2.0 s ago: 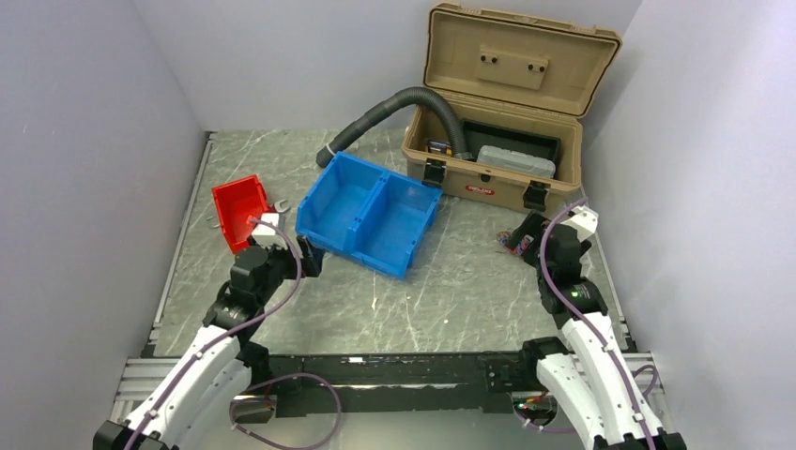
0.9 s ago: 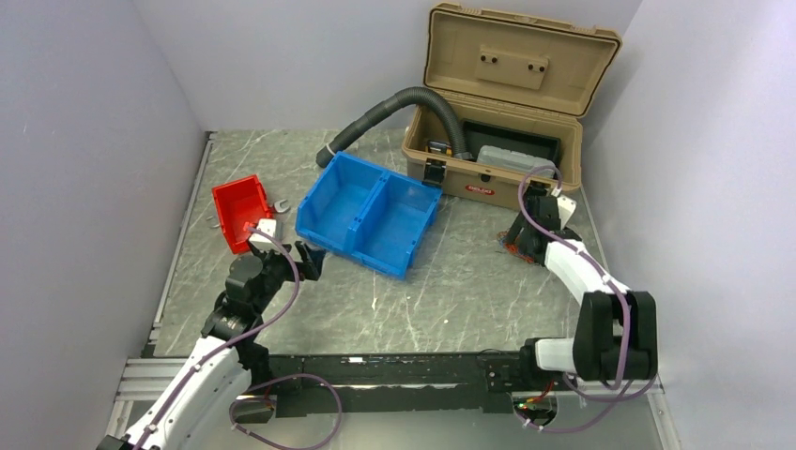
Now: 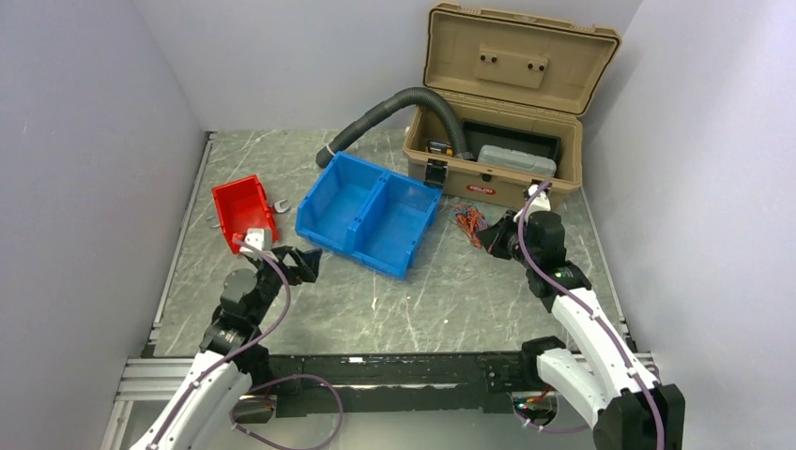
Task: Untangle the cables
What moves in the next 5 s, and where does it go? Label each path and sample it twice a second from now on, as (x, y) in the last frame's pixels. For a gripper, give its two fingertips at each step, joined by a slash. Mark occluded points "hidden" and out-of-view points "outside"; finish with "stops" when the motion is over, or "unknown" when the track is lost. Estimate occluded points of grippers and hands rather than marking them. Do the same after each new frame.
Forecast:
tangled multicoloured cable bundle: (469, 223) (455, 227) (417, 251) (405, 257) (416, 253) (426, 258) (398, 284) (403, 288) (399, 287) (395, 286) (403, 274)
thin orange cable: (469, 225) (455, 229) (417, 251) (405, 258) (415, 254) (425, 258) (398, 285) (403, 286) (399, 287) (395, 287) (407, 277)
robot's left gripper: (289, 247)/(320, 249) (339, 255)/(363, 270) (377, 234)/(393, 254) (391, 254)/(392, 254) (384, 247)/(384, 247) (384, 248)/(384, 248) (386, 252)/(386, 252) (390, 259)/(390, 259) (390, 259)/(390, 259) (389, 259)/(389, 259) (380, 241)/(392, 269)
robot's right gripper: (480, 234)/(480, 234) (467, 238)/(467, 238) (431, 256)/(431, 256) (412, 264)/(412, 264) (462, 245)/(463, 245) (485, 243)/(497, 247) (443, 245)/(472, 242) (412, 272)/(435, 255) (402, 278)/(415, 268) (401, 276)/(408, 271) (411, 255)/(412, 255)

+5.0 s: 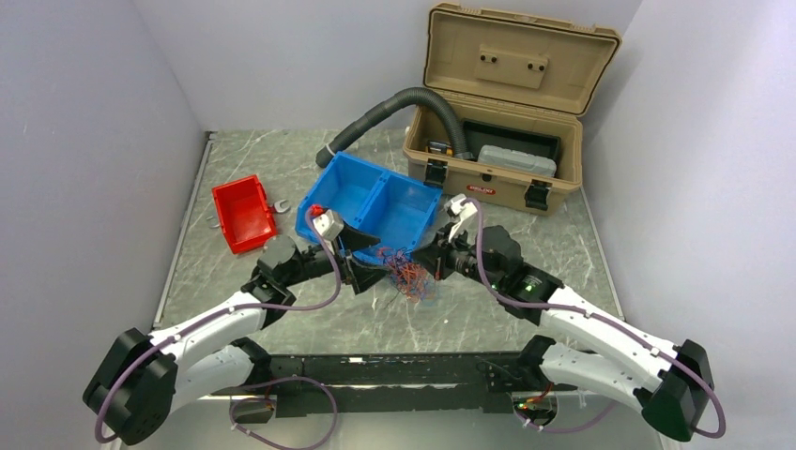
tangled multicoloured cable bundle: (404, 272) (411, 258) (405, 249) (394, 250) (406, 251) (453, 248) (428, 270) (425, 264) (422, 259) (419, 254) (402, 254)
thin orange cable: (408, 276) (414, 261) (409, 251) (396, 252) (409, 253) (454, 249) (429, 272) (428, 266) (427, 261) (425, 255) (406, 257)
robot's left gripper: (380, 241)/(392, 269) (375, 240)/(391, 264) (387, 251)/(398, 274) (389, 249)/(397, 271) (394, 260)/(394, 260) (383, 250)/(383, 250) (386, 255)/(386, 255) (388, 256)/(388, 256) (388, 258)/(388, 258) (384, 244)/(396, 270) (391, 250)/(399, 276)
robot's right gripper: (411, 253)/(412, 253) (430, 234)/(431, 234) (417, 230)/(417, 230) (410, 233)/(410, 233) (412, 238)/(413, 238) (531, 233)/(532, 233) (470, 239)/(509, 242) (450, 262)/(480, 262) (442, 279)/(449, 278) (440, 252)/(440, 252) (421, 249)/(422, 249)

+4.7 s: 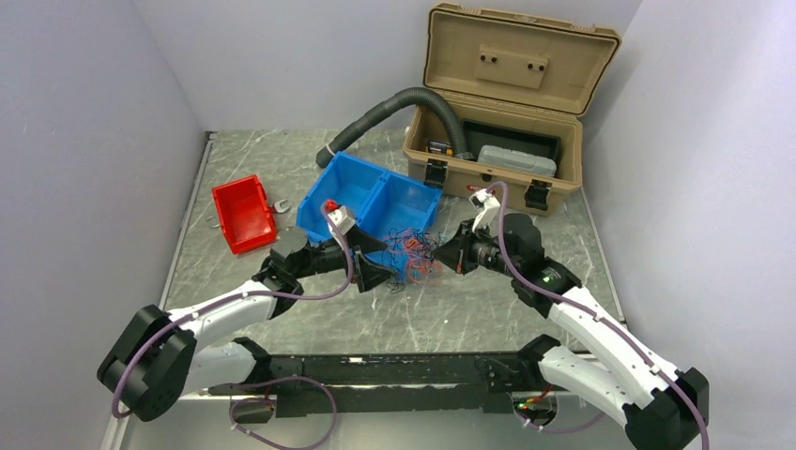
tangled multicoloured cable bundle: (413, 256) (393, 252) (397, 255) (395, 284) (393, 309) (396, 308) (399, 310) (402, 305) (406, 296) (410, 288) (412, 294)
thin orange cable: (419, 257) (397, 256) (397, 257) (393, 288) (388, 313) (393, 315) (396, 317) (395, 311) (395, 302) stops
robot's left gripper: (387, 247)/(398, 272) (394, 251)/(401, 275) (395, 258)/(395, 258) (397, 260)/(399, 264) (403, 266)/(403, 266) (386, 284)/(398, 298) (378, 322)/(391, 336) (390, 325)/(390, 325) (360, 297)/(360, 297) (345, 280)/(346, 280) (353, 298)/(375, 312)
robot's right gripper: (432, 252)/(433, 252) (406, 255)/(407, 255) (459, 227)/(459, 227) (491, 226)/(528, 234) (410, 275)/(432, 258) (413, 303)/(435, 292) (398, 330)/(417, 318) (411, 318)/(412, 318) (492, 277)/(492, 277) (499, 250)/(520, 259) (424, 288)/(454, 282)

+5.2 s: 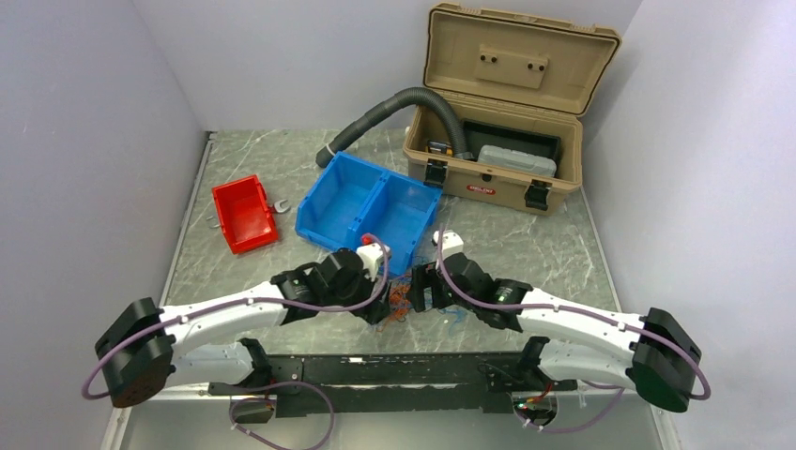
tangled multicoloured cable bundle: (413, 298) (420, 293) (426, 287) (430, 284) (429, 287) (427, 294) (427, 294) (429, 283) (422, 286) (411, 299) (403, 306)
thin orange cable: (398, 301) (407, 298) (417, 294) (422, 292) (420, 293) (417, 300) (418, 300) (420, 285) (408, 284) (399, 301) (398, 311)
robot's left gripper: (369, 297)/(389, 311) (385, 304)/(391, 307) (365, 297)/(367, 297) (353, 285)/(364, 290) (374, 289)/(395, 308) (409, 285)/(428, 302) (418, 305)/(421, 307) (416, 286)/(416, 286) (390, 290)/(390, 290) (390, 302)/(390, 302) (378, 298)/(399, 311)
robot's right gripper: (407, 295)/(435, 285) (413, 296)/(414, 296) (480, 267)/(480, 267) (491, 265)/(496, 266) (469, 266)/(501, 272) (439, 281)/(462, 282) (441, 296)/(444, 296) (467, 256)/(468, 256) (476, 248)/(494, 251) (425, 283)/(443, 274) (420, 298)/(437, 293)

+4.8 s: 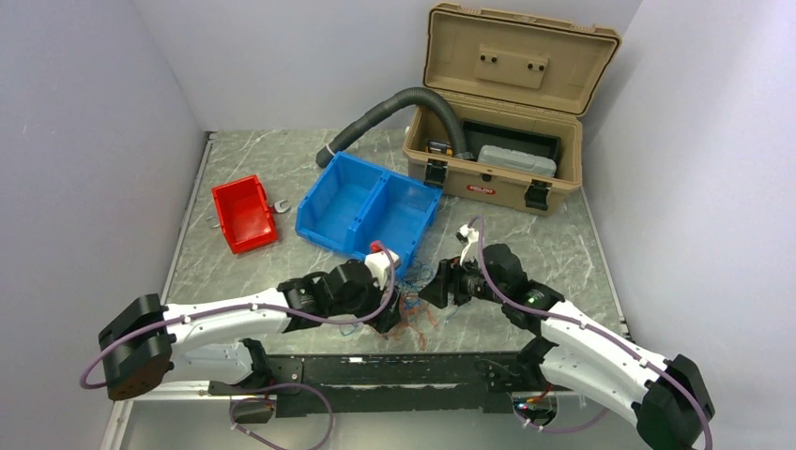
tangled multicoloured cable bundle: (405, 305) (397, 308) (393, 310) (400, 304) (416, 294) (440, 280) (442, 281) (434, 287) (432, 290) (435, 290) (444, 285)
thin orange cable: (399, 310) (394, 313) (392, 315) (388, 307) (380, 297) (372, 291) (367, 286) (375, 290) stops
robot's left gripper: (379, 300)/(400, 318) (368, 298)/(386, 304) (386, 308)/(387, 309) (388, 310)/(388, 310) (349, 283)/(349, 283) (332, 288)/(332, 288) (304, 276)/(304, 276) (323, 277)/(350, 281) (350, 293)/(366, 296) (356, 295)/(365, 296) (353, 293)/(353, 293)
robot's right gripper: (420, 293)/(437, 286) (412, 308)/(428, 306) (404, 312)/(421, 314) (403, 315)/(406, 315) (472, 275)/(472, 275) (499, 269)/(499, 269) (533, 261)/(534, 262) (451, 256)/(477, 257) (421, 277)/(440, 277) (415, 288)/(430, 294) (433, 277)/(434, 277)

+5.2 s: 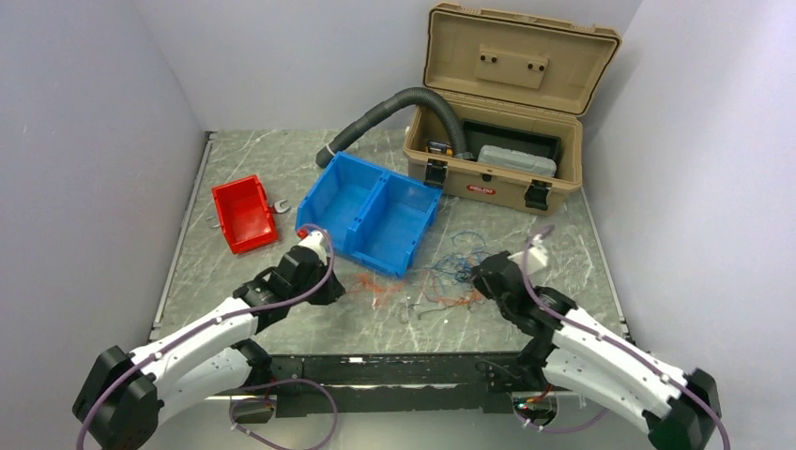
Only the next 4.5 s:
tangled multicoloured cable bundle: (455, 277) (503, 288) (511, 287) (514, 283) stops
thin orange cable: (373, 288) (361, 287) (362, 285) (375, 298) (379, 298) (379, 298) (378, 296) (374, 294) (353, 295) (345, 285)
robot's left gripper: (342, 289)/(342, 289) (312, 281)/(312, 281) (321, 271)/(321, 271) (326, 279)/(349, 280) (348, 300)/(374, 304) (353, 298)/(380, 305) (353, 297)/(366, 300) (356, 297)/(356, 297) (333, 278)/(333, 278) (326, 262)/(326, 262)
robot's right gripper: (475, 268)/(476, 268) (530, 275)/(530, 275) (455, 260)/(484, 262) (405, 285)/(431, 275) (421, 281)/(439, 287) (417, 278)/(432, 284) (415, 280)/(425, 284) (433, 276)/(434, 276) (487, 262)/(487, 262) (455, 263)/(476, 266)

